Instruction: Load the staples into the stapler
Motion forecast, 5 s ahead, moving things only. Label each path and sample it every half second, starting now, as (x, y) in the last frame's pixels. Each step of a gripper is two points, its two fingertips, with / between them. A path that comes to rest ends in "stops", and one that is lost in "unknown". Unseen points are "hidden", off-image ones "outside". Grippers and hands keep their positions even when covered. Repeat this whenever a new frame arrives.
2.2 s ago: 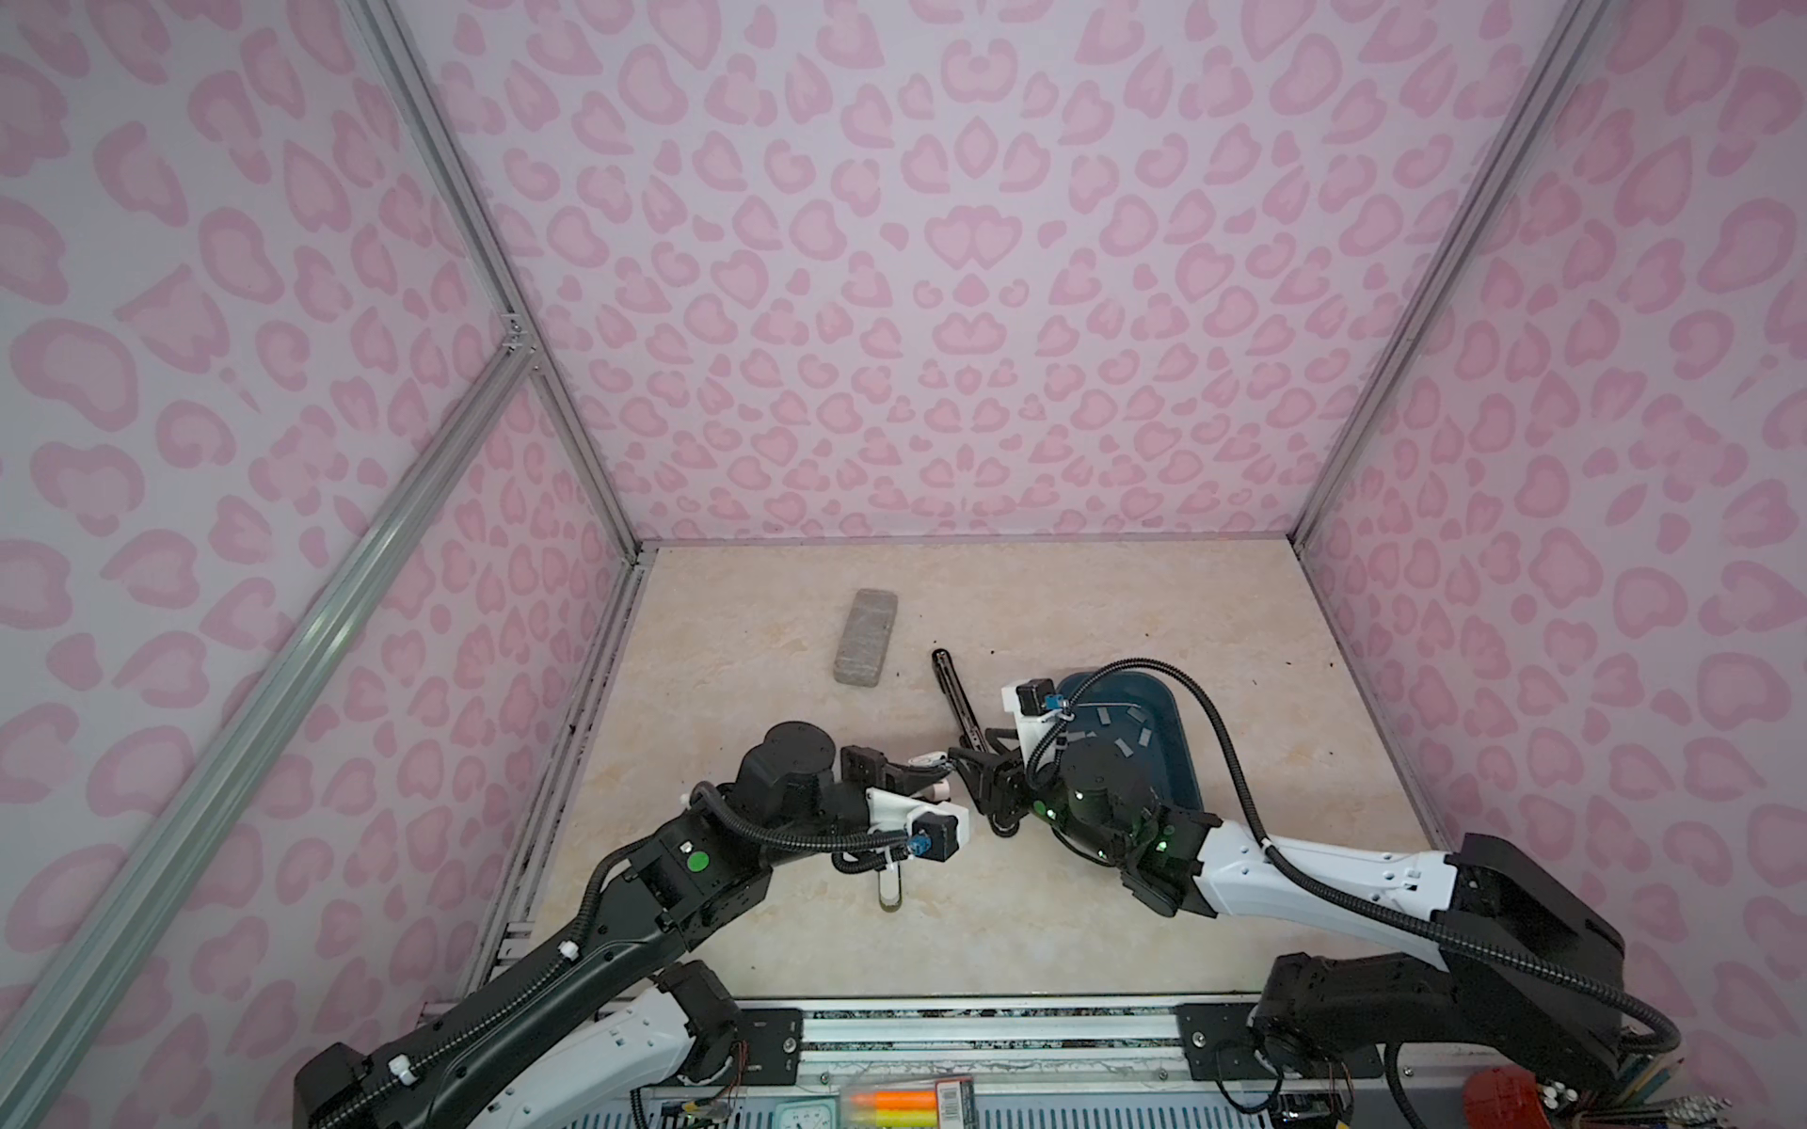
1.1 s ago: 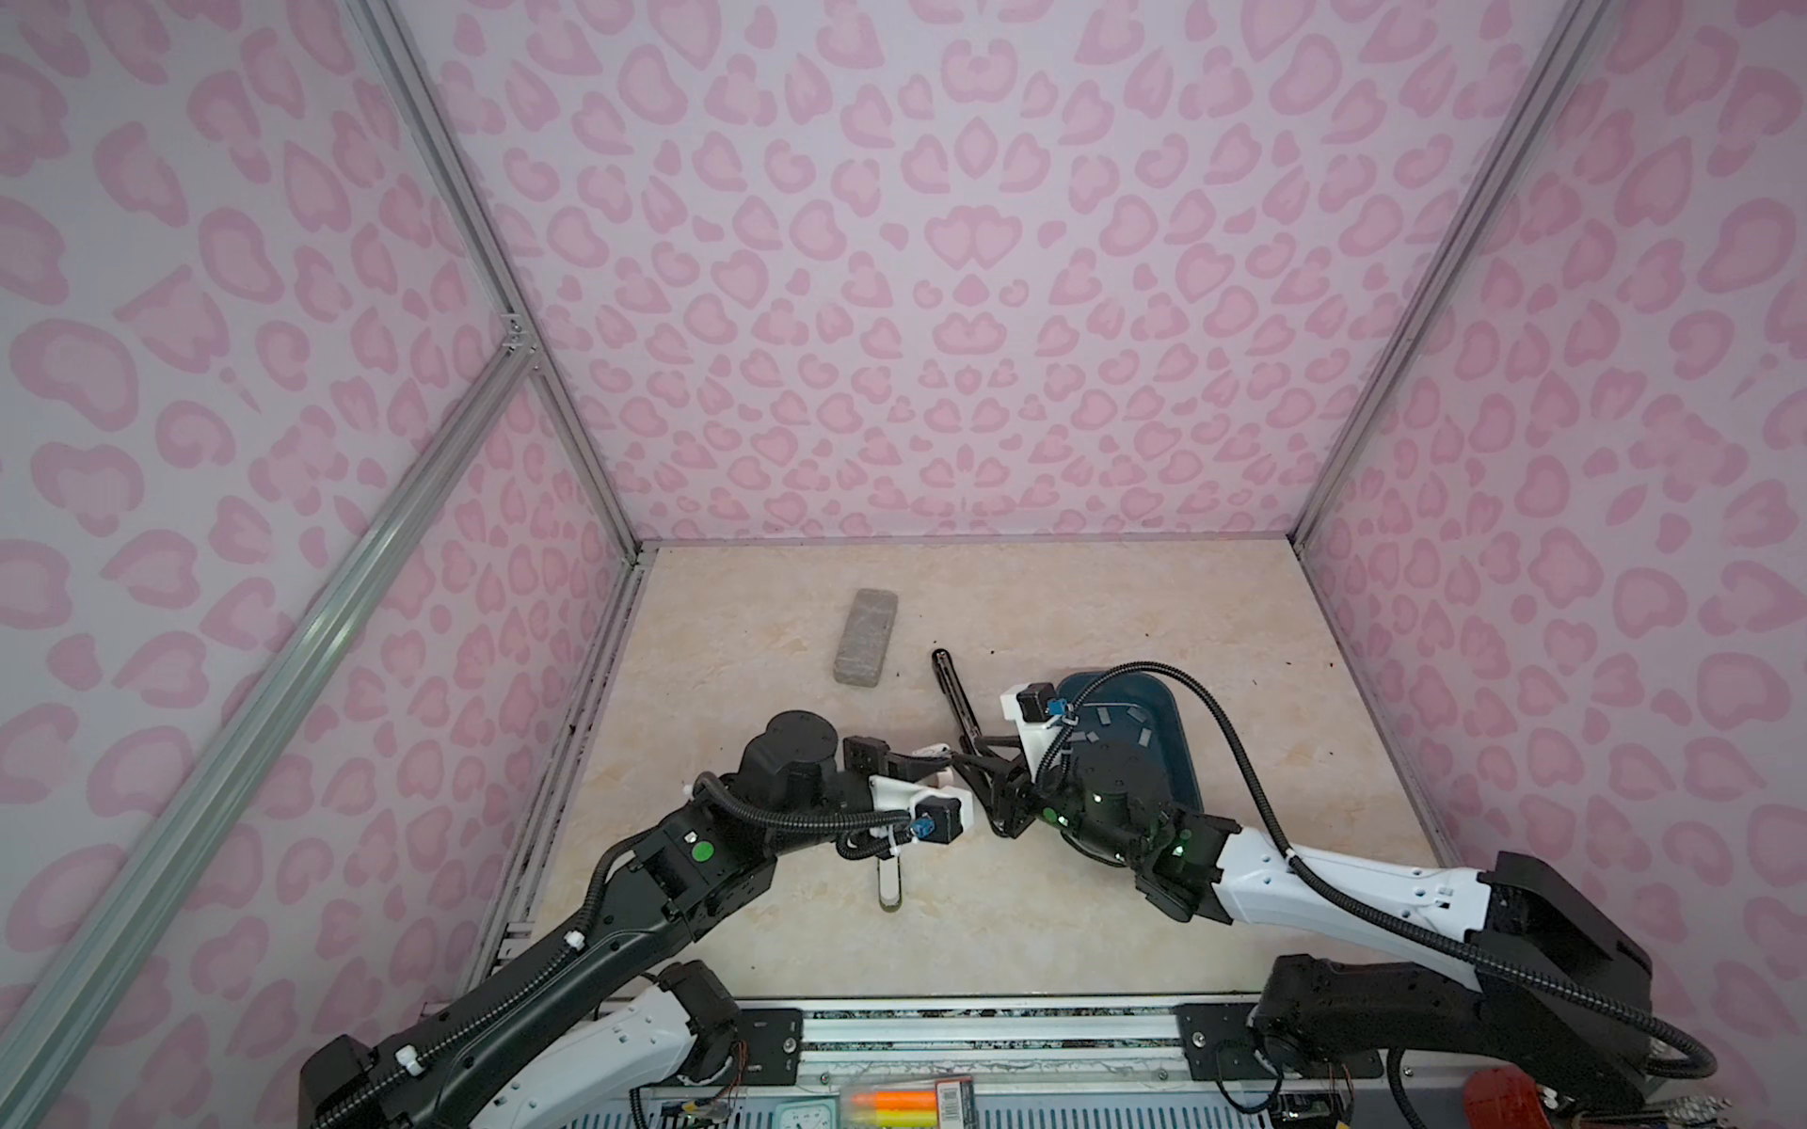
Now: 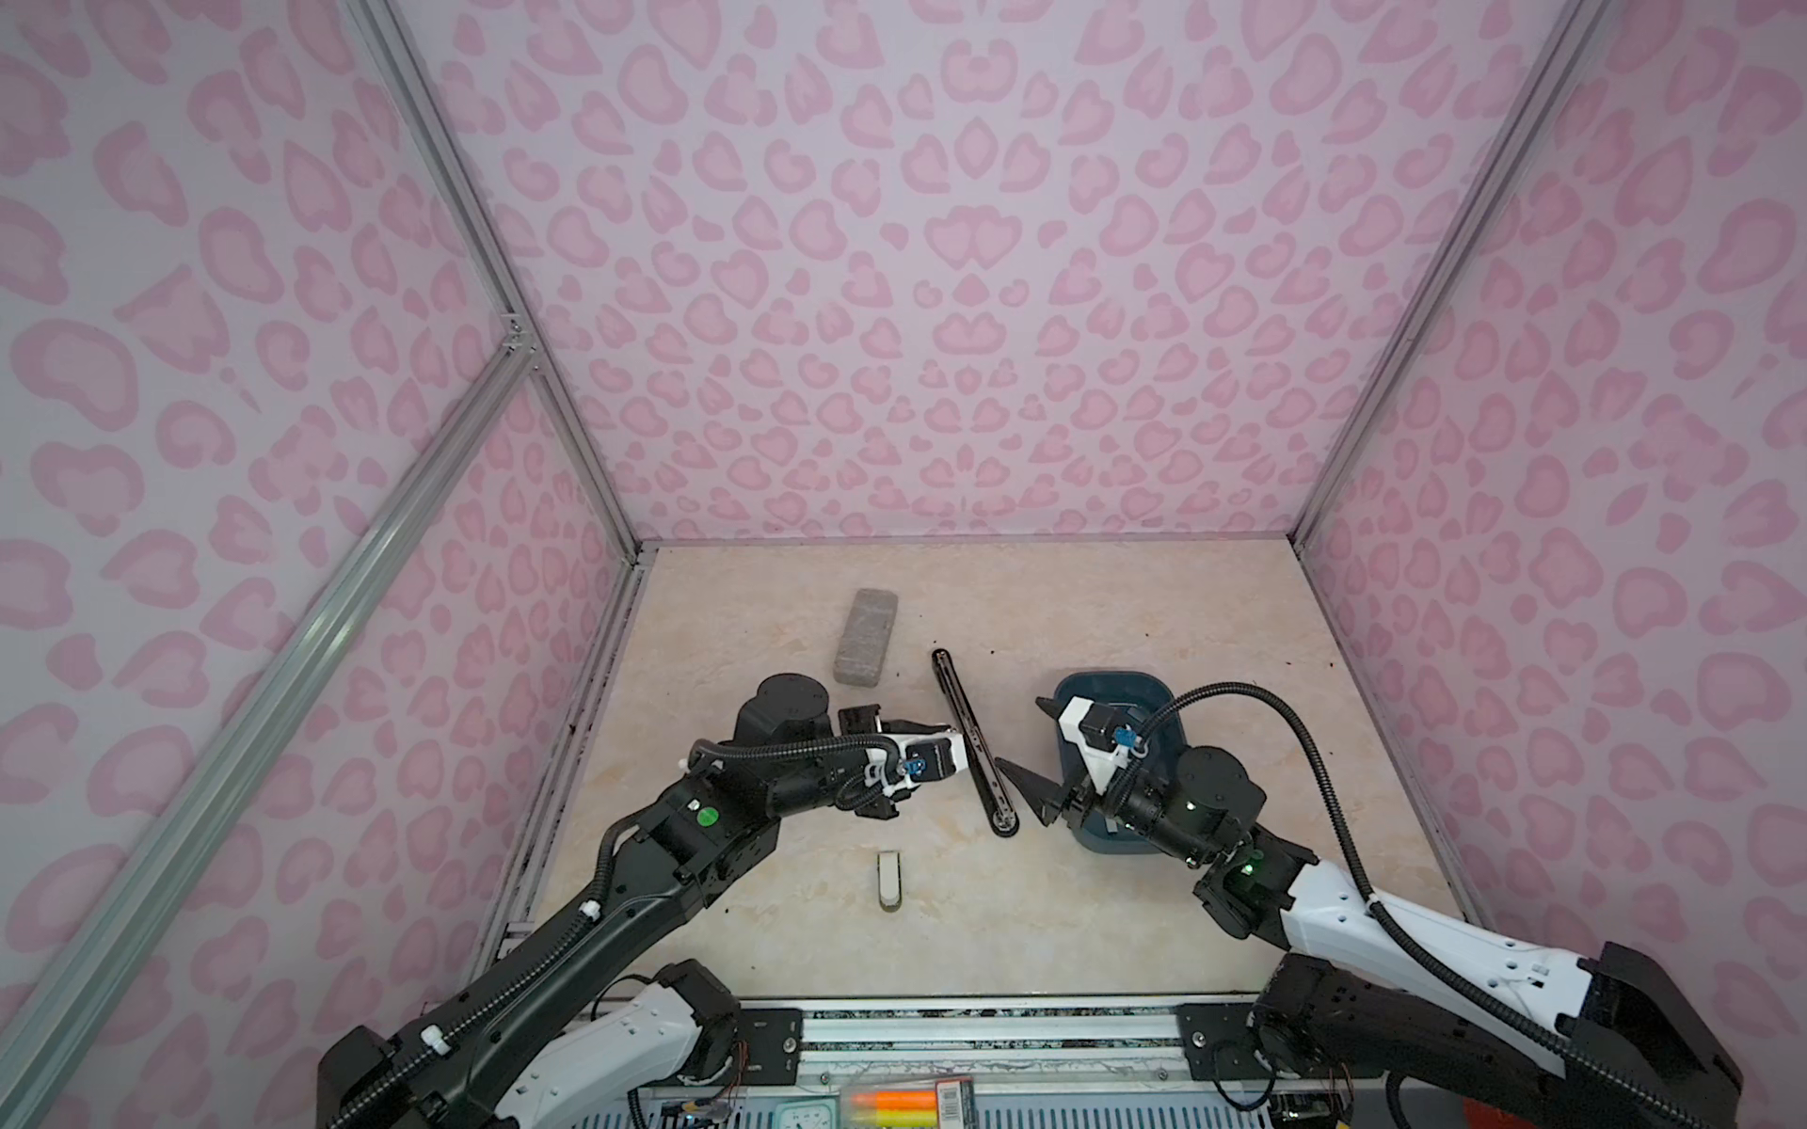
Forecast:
small pink stapler: (940, 748) (960, 779) (974, 824) (977, 827) (977, 821) (979, 793) (993, 749) hidden hidden hidden hidden
robot's left gripper: (947, 729)/(951, 751) (968, 778)/(967, 802) (976, 820)/(972, 844) (977, 825)/(972, 849) (976, 826)/(971, 850) (964, 766)/(966, 825) (900, 674)/(930, 726) (825, 625)/(871, 661) stops
robot's right gripper: (996, 759)/(1034, 704) (997, 839)/(1020, 759) (975, 864)/(988, 788) (954, 860)/(961, 807) (948, 840)/(953, 812) (958, 809)/(966, 786) (982, 772)/(993, 753) (962, 740)/(977, 730) (904, 766)/(920, 758) (904, 772)/(920, 765) (915, 768)/(937, 759)

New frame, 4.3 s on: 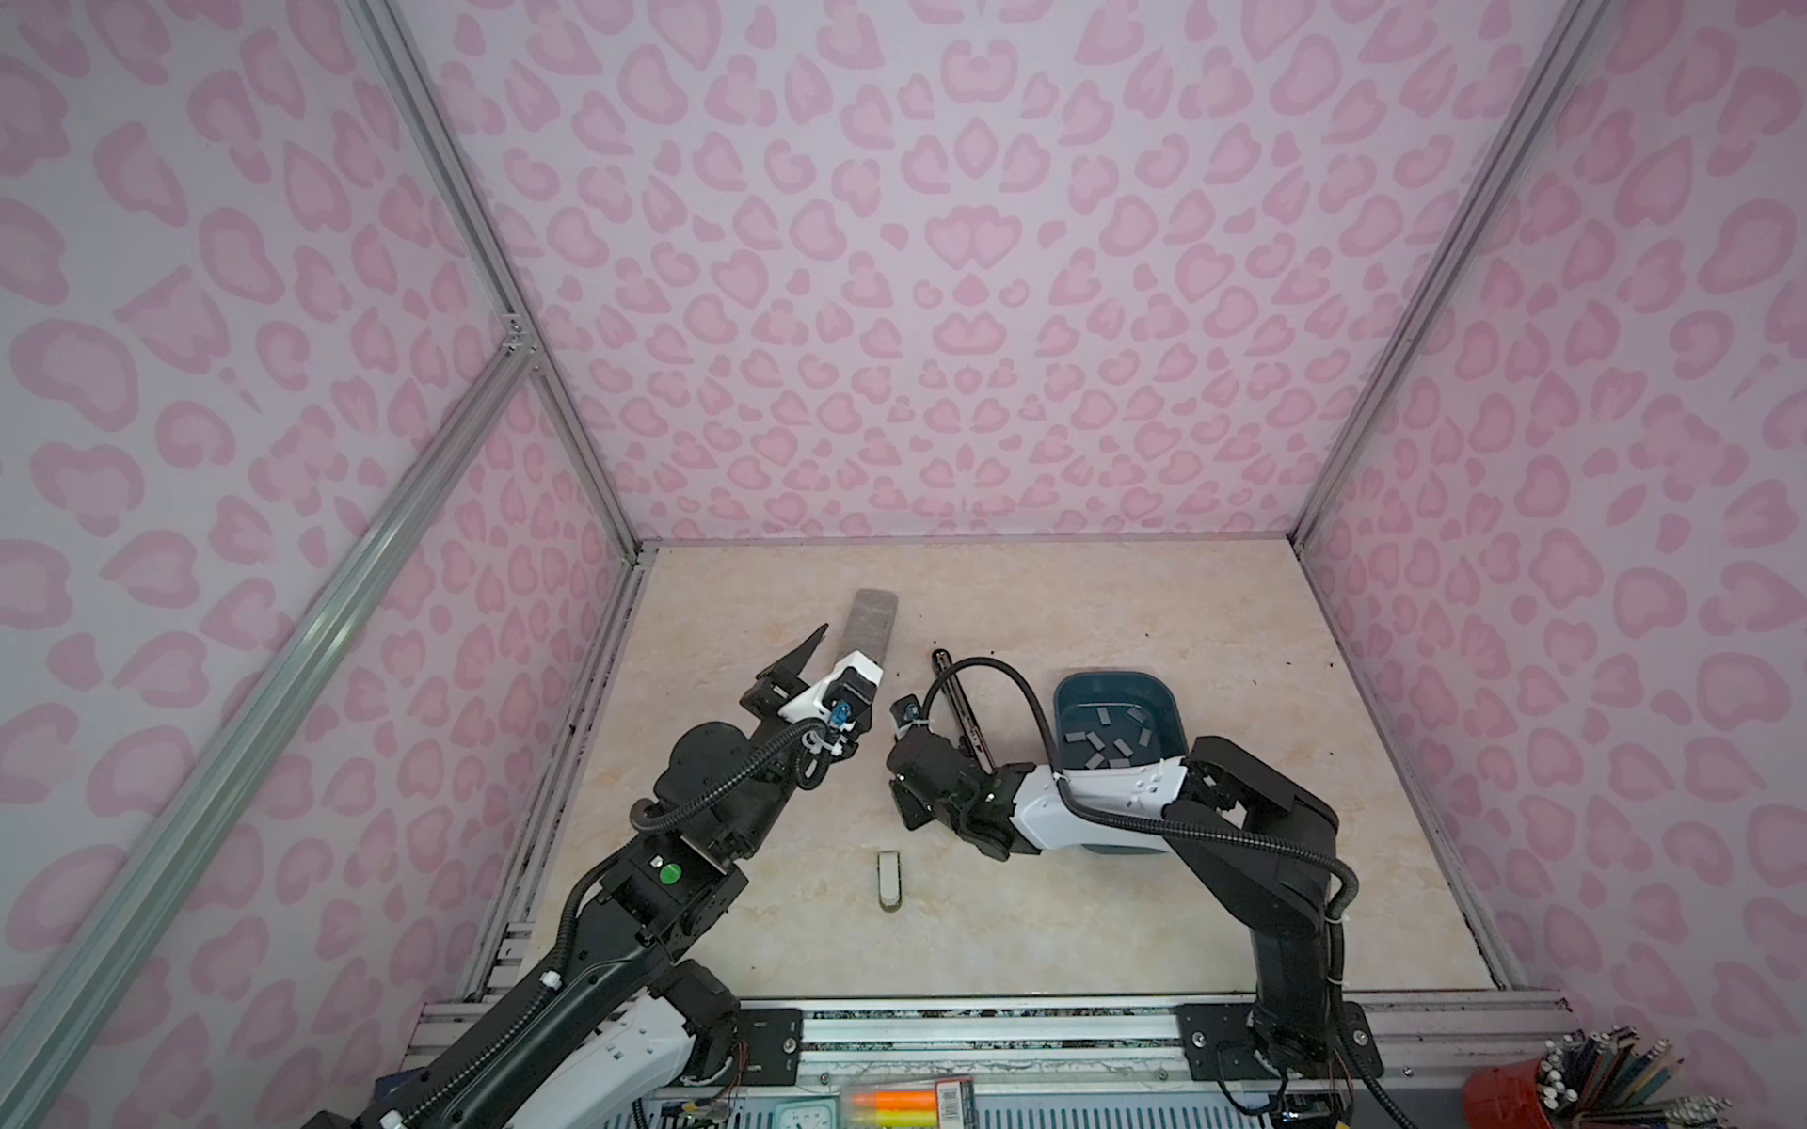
robot's left gripper: (826, 626)/(871, 662) (827, 627)/(872, 663) (820, 612)/(892, 672) (828, 607)/(898, 669) (833, 606)/(900, 670) (850, 619)/(905, 686) (887, 663)/(908, 743) (911, 766)/(884, 831) (906, 827)/(862, 870) (913, 850)/(884, 875) (910, 863)/(883, 886)
robot's right gripper: (900, 773)/(916, 765) (914, 767)/(930, 760) (914, 766)/(949, 752) (952, 748)/(996, 731) (1011, 728)/(1063, 714) (1044, 720)/(1099, 710) stops

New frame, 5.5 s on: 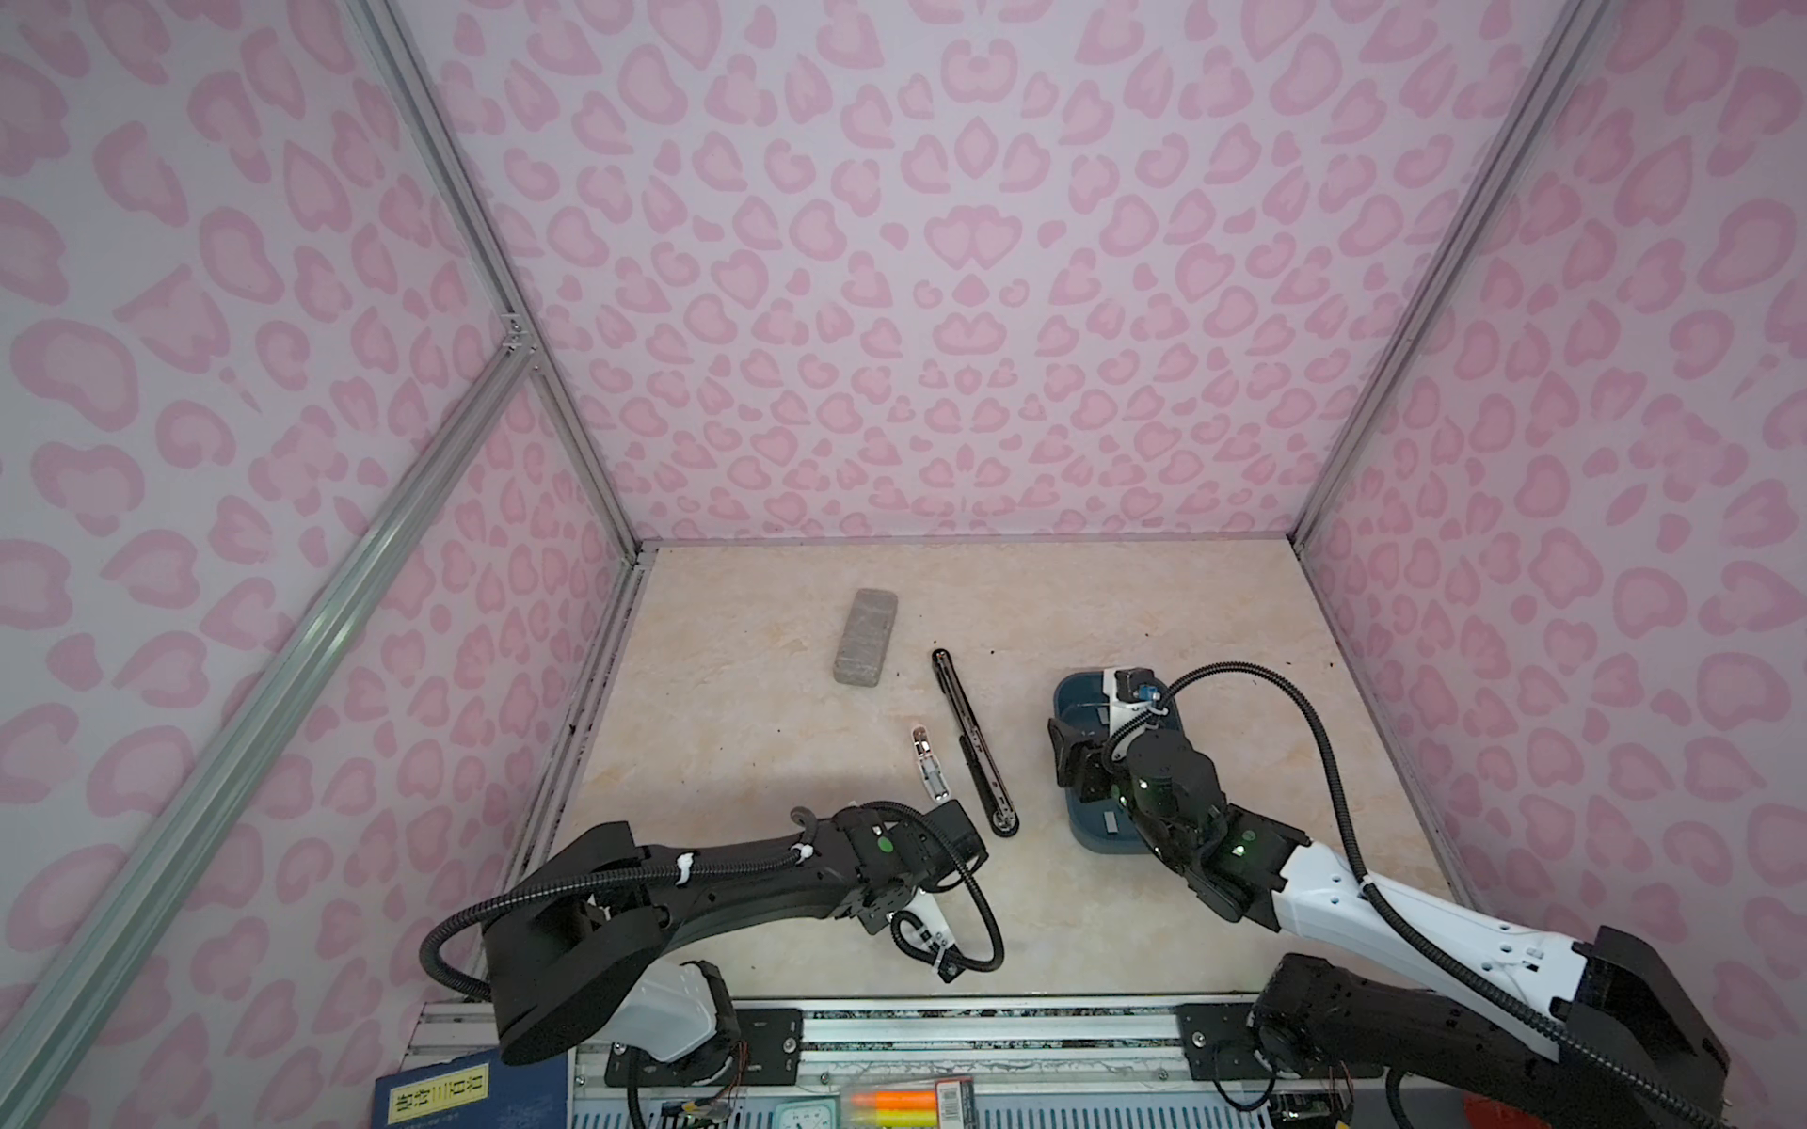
robot's left gripper: (910, 870)/(888, 888) (905, 878)/(890, 890) (928, 854)/(915, 868) (950, 685)/(958, 705) (901, 677)/(918, 691) (902, 711)/(917, 724) (891, 715)/(907, 727) (899, 714)/(914, 728) (951, 741)/(963, 759) (959, 753)/(969, 772) (954, 758)/(964, 777)
robot's right gripper: (1051, 722)/(1105, 714) (1051, 721)/(1105, 713) (1054, 718)/(1108, 710) (1058, 710)/(1112, 707) (1056, 711)/(1110, 710) (1029, 726)/(1081, 718) (1023, 734)/(1074, 720) (981, 751)/(1030, 728) (976, 754)/(1025, 732) (976, 745)/(1027, 725) (980, 733)/(1034, 718)

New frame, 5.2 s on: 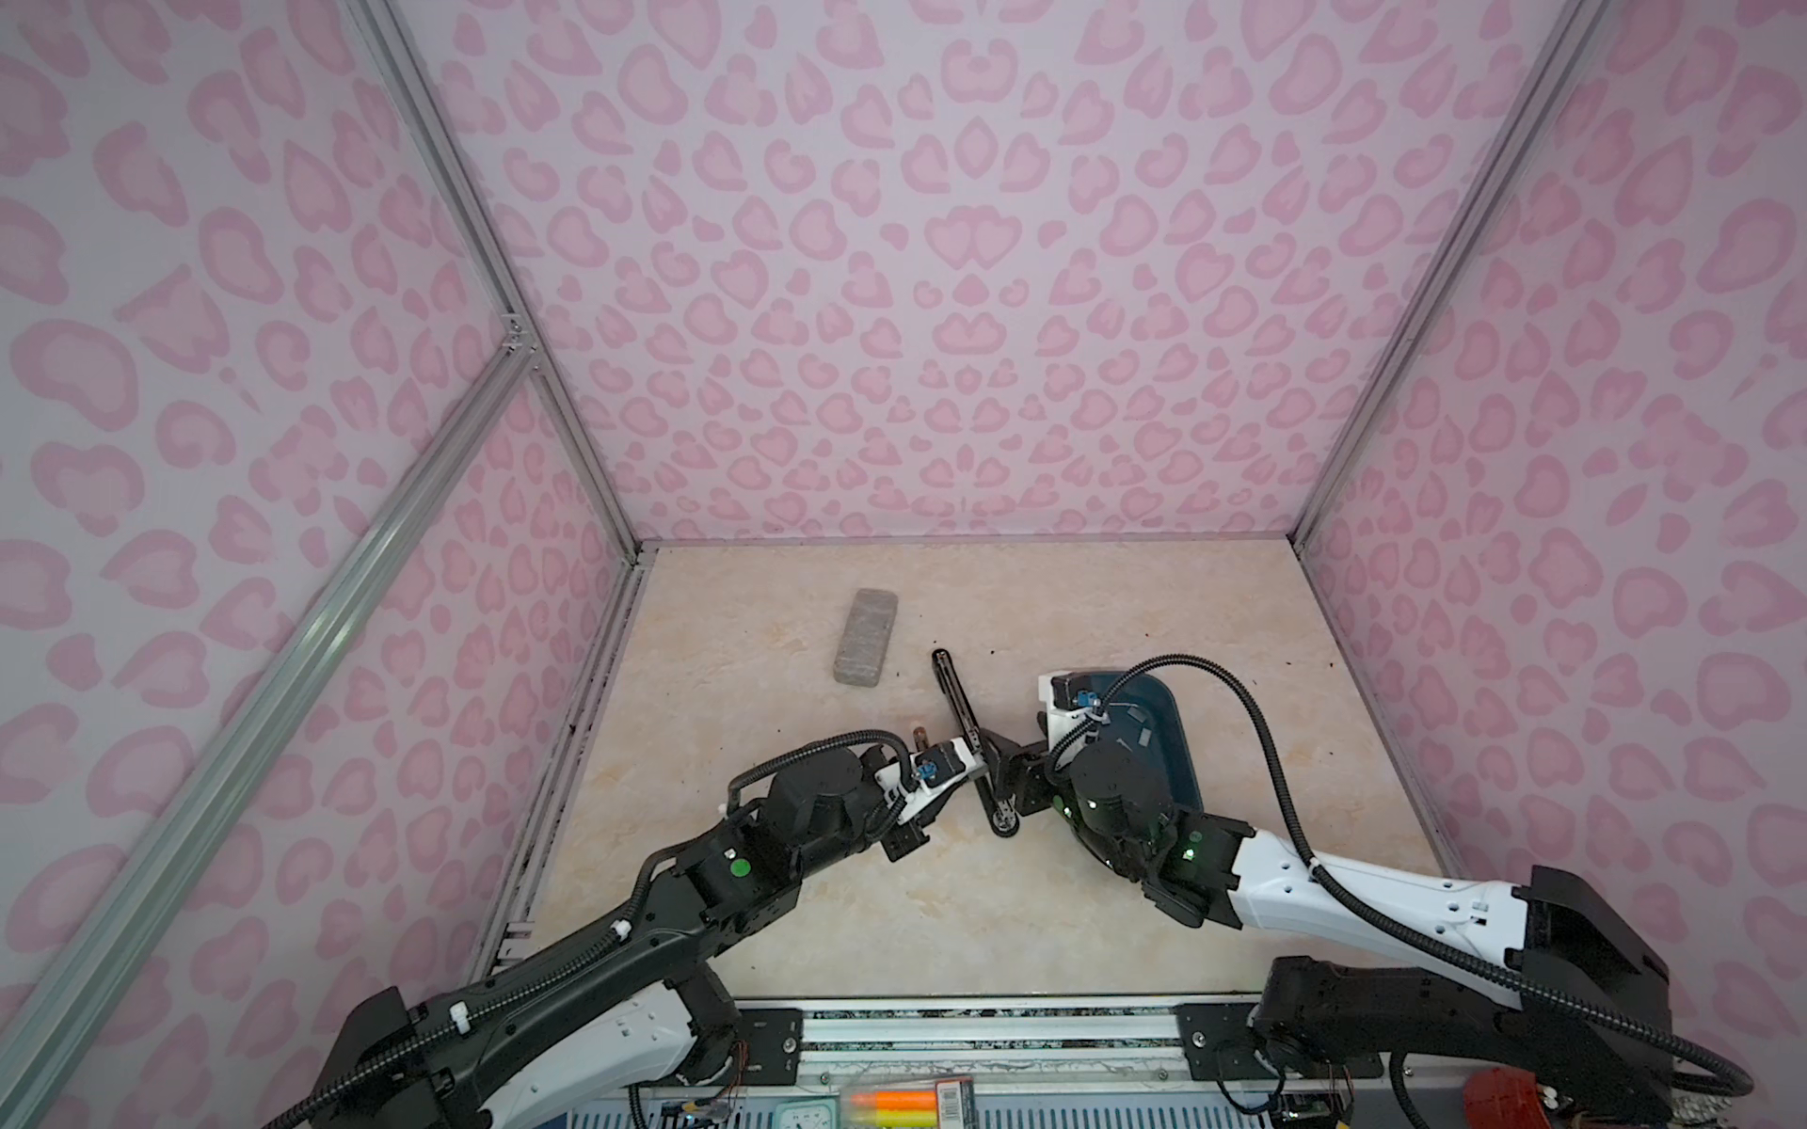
small beige stapler: hidden (943, 771) (943, 771) (949, 779) (977, 821) (995, 847) (997, 850) (997, 850) hidden hidden hidden
robot's left gripper: (954, 760)/(964, 780) (938, 757)/(950, 776) (938, 756)/(950, 776) (945, 763)/(955, 784) (982, 805)/(986, 829) (993, 834)/(994, 859) (994, 835)/(994, 861) (984, 823)/(987, 861) (855, 714)/(923, 779) (745, 712)/(831, 734) (708, 724)/(795, 738)
robot's right gripper: (980, 733)/(1034, 718) (963, 750)/(1016, 730) (987, 747)/(1041, 724) (1005, 812)/(1053, 751) (989, 862)/(1019, 781) (982, 869)/(994, 814) (978, 866)/(985, 829) (975, 859)/(978, 839) (976, 809)/(984, 792) (884, 769)/(897, 761) (883, 796)/(898, 791)

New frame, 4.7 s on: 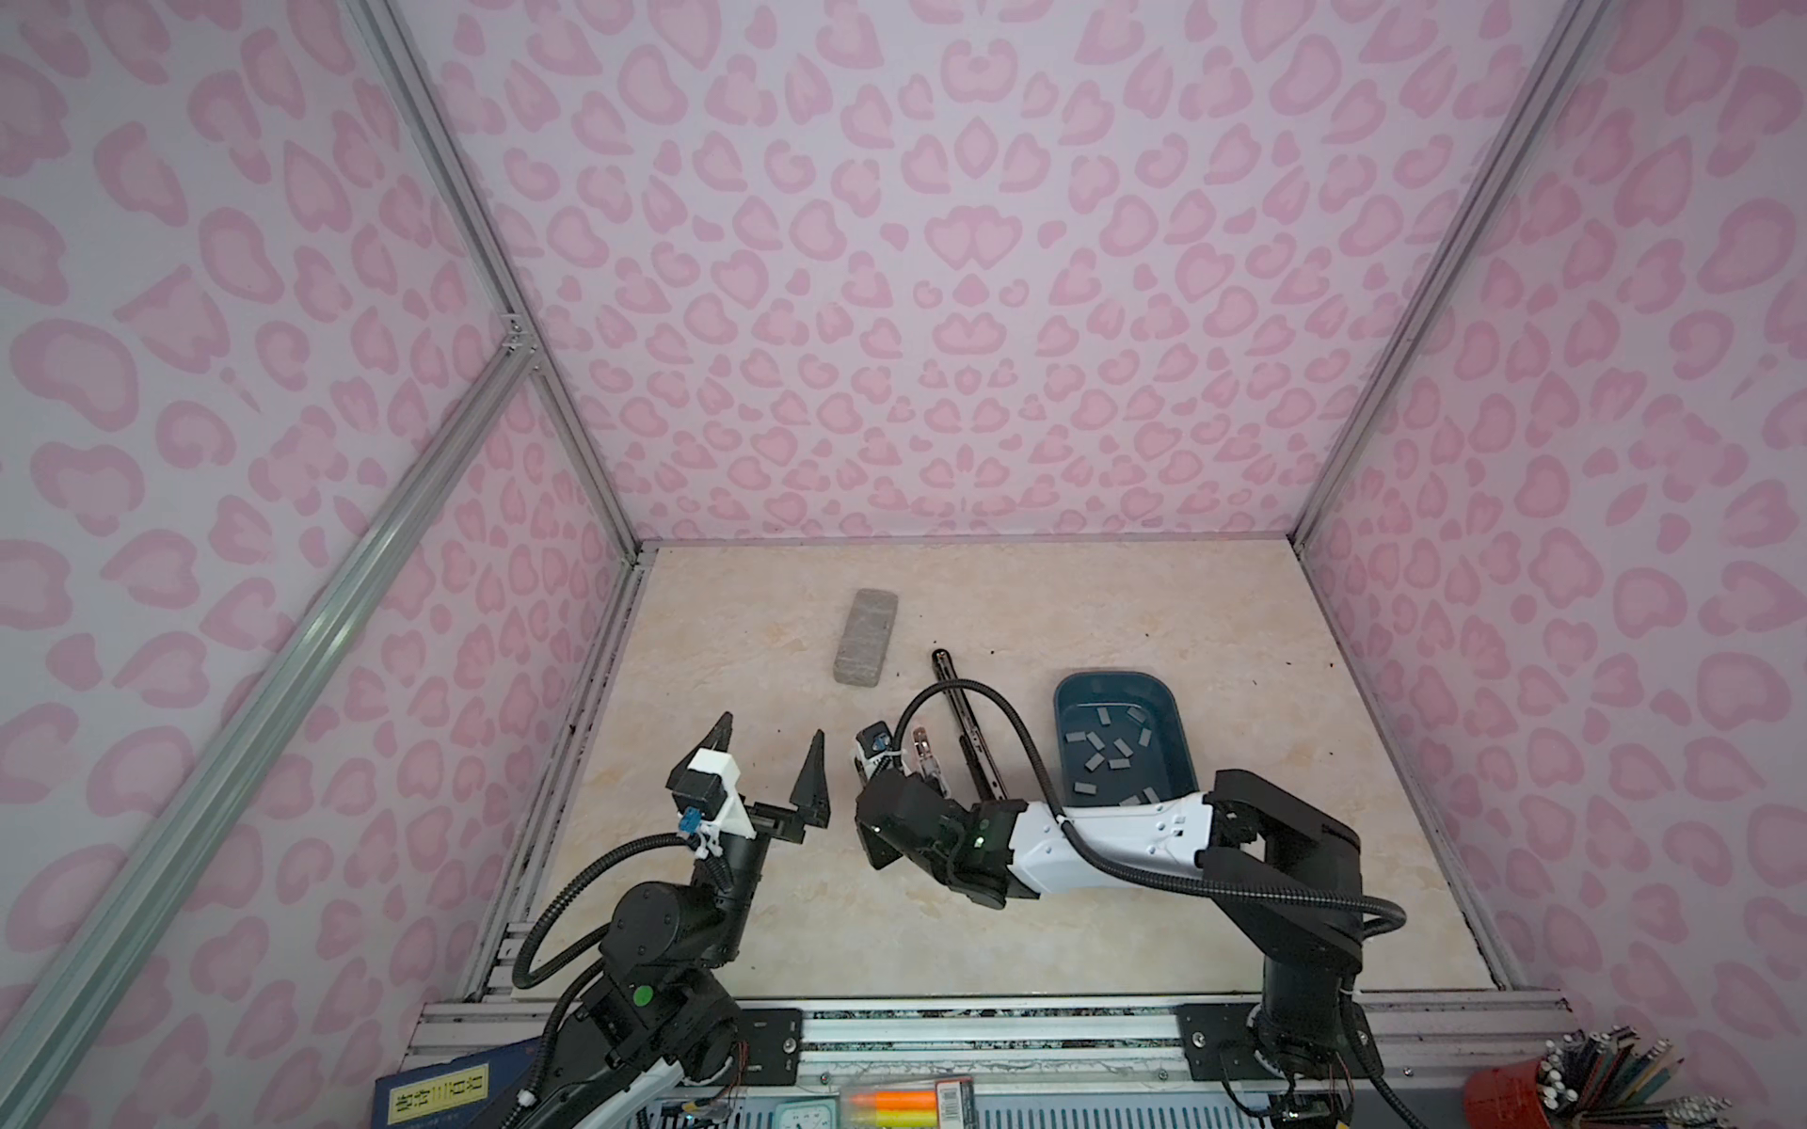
robot's left gripper: (734, 714)/(821, 732) (711, 723)/(799, 735) (725, 713)/(813, 727) (738, 712)/(825, 730) (719, 715)/(805, 720) (678, 776)/(754, 743) (742, 740)/(824, 736) (707, 739)/(784, 724) (703, 737)/(778, 720) (691, 736)/(766, 714) (687, 737)/(761, 713)
robot's right gripper: (863, 798)/(877, 790) (889, 798)/(903, 793) (897, 796)/(921, 790) (891, 800)/(927, 792) (922, 771)/(958, 765) (1019, 760)/(1060, 753) (1142, 705)/(1176, 707) (1120, 721)/(1146, 720) (1124, 737)/(1146, 736) (1112, 743)/(1134, 743) (1119, 744)/(1128, 744)

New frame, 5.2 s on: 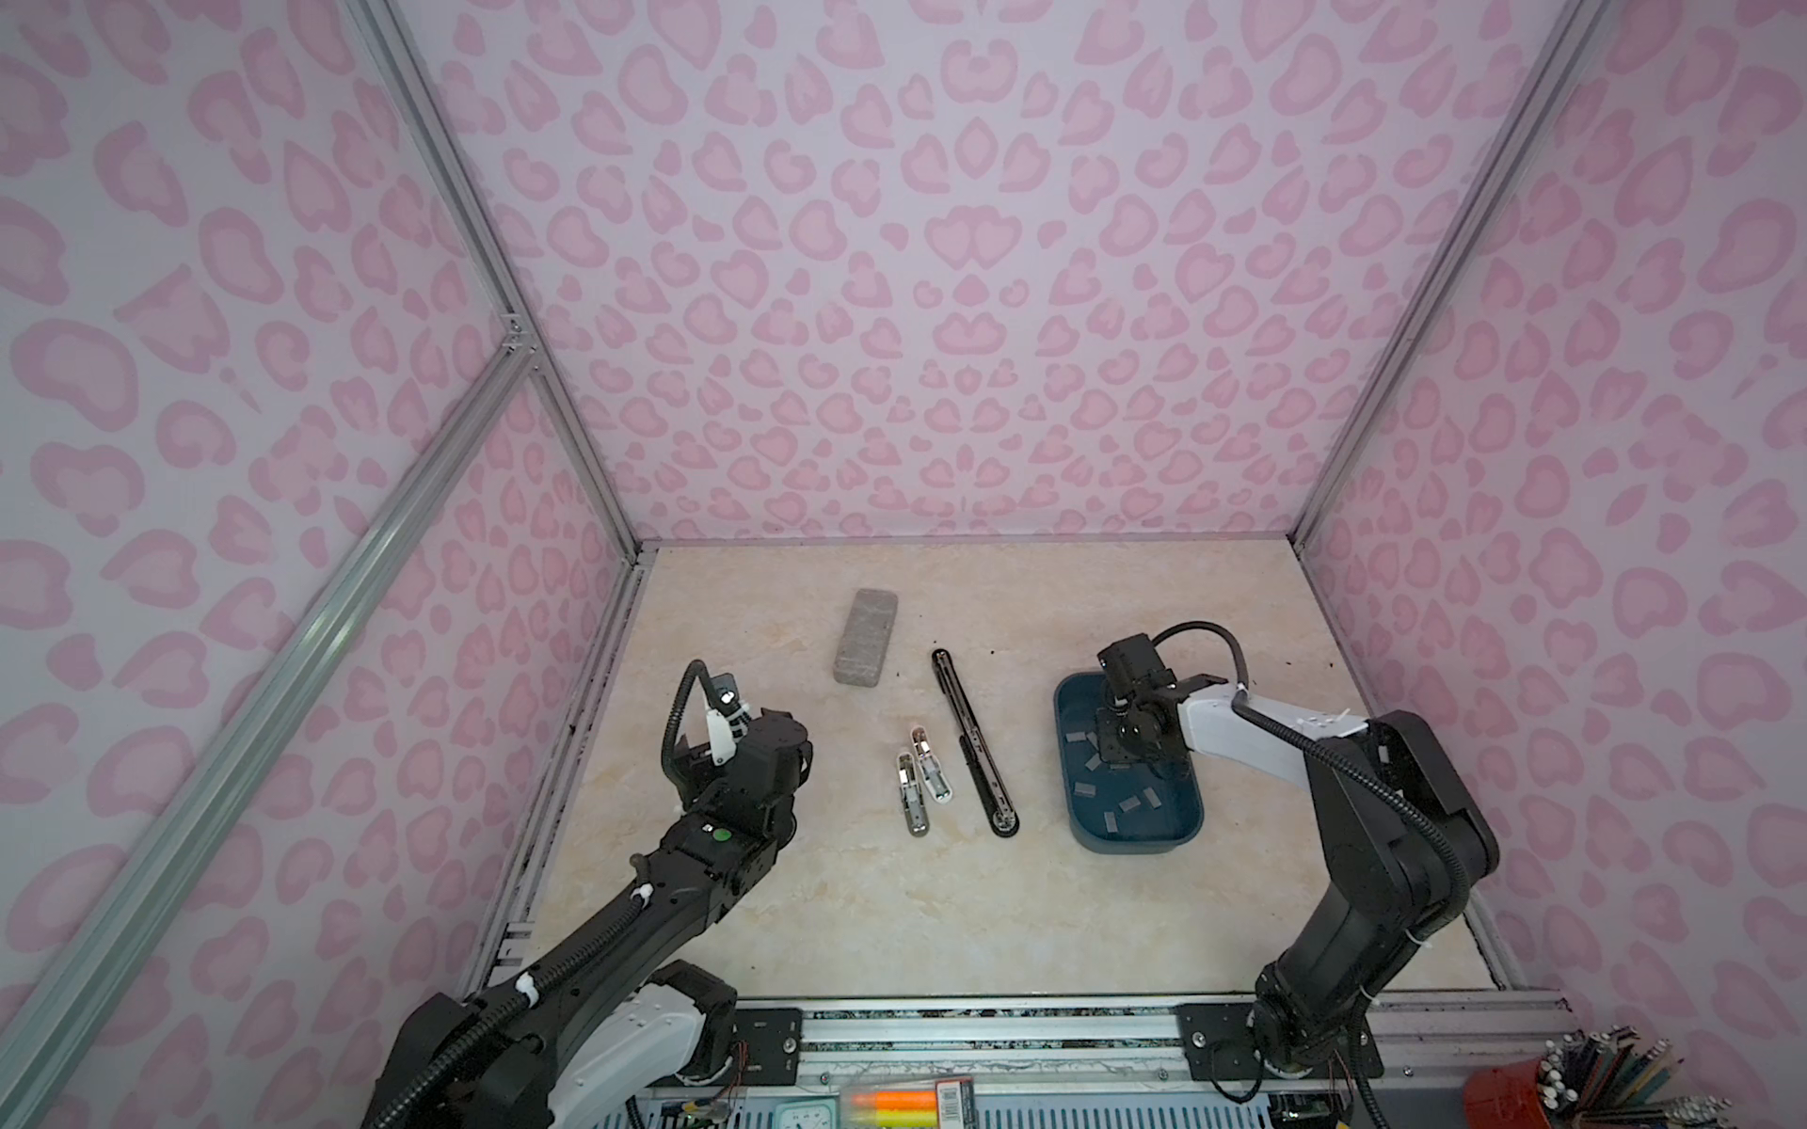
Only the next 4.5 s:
robot's left gripper: (686, 738)/(761, 713) (676, 742)/(753, 713) (667, 755)/(740, 722) (709, 744)/(784, 725) (733, 752)/(805, 741) (761, 745)/(832, 743) stops
robot's right gripper: (1120, 744)/(1128, 744) (1120, 744)/(1128, 744) (1139, 744)/(1145, 744) (1148, 731)/(1154, 731) (1119, 702)/(1124, 702) (1051, 736)/(1057, 734) (994, 749)/(1000, 746) (992, 749)/(997, 747) (983, 754)/(988, 751) (977, 763)/(981, 761)

